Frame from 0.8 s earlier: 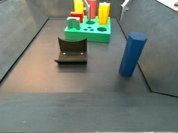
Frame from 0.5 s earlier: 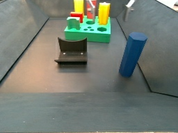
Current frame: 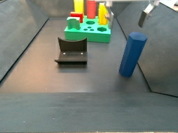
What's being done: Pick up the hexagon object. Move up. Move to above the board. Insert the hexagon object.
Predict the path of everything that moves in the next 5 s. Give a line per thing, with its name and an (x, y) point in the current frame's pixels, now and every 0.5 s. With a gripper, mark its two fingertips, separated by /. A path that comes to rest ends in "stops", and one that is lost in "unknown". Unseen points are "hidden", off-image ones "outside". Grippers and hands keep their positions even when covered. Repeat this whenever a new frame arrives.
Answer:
blue hexagonal peg: (133, 54) (133, 54) (132, 54) (132, 54) (132, 54) (139, 45) (148, 34) (158, 22) (150, 7) (133, 0) (118, 0)
gripper: (112, 28)/(138, 26) (120, 41)/(144, 38) (126, 44)/(136, 43) (126, 43)/(137, 42) (126, 44)/(136, 43) (129, 31)/(140, 30) (141, 22)/(154, 20) outside outside outside outside

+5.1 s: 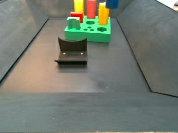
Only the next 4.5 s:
blue hexagonal peg: (115, 0) hidden hidden hidden (106, 0) (105, 8) (104, 14) (103, 17) (103, 17) (102, 19)
gripper: outside outside outside outside outside outside (101, 2)/(109, 3) (99, 7)/(107, 8) (99, 7)/(107, 8) (98, 9)/(105, 10)

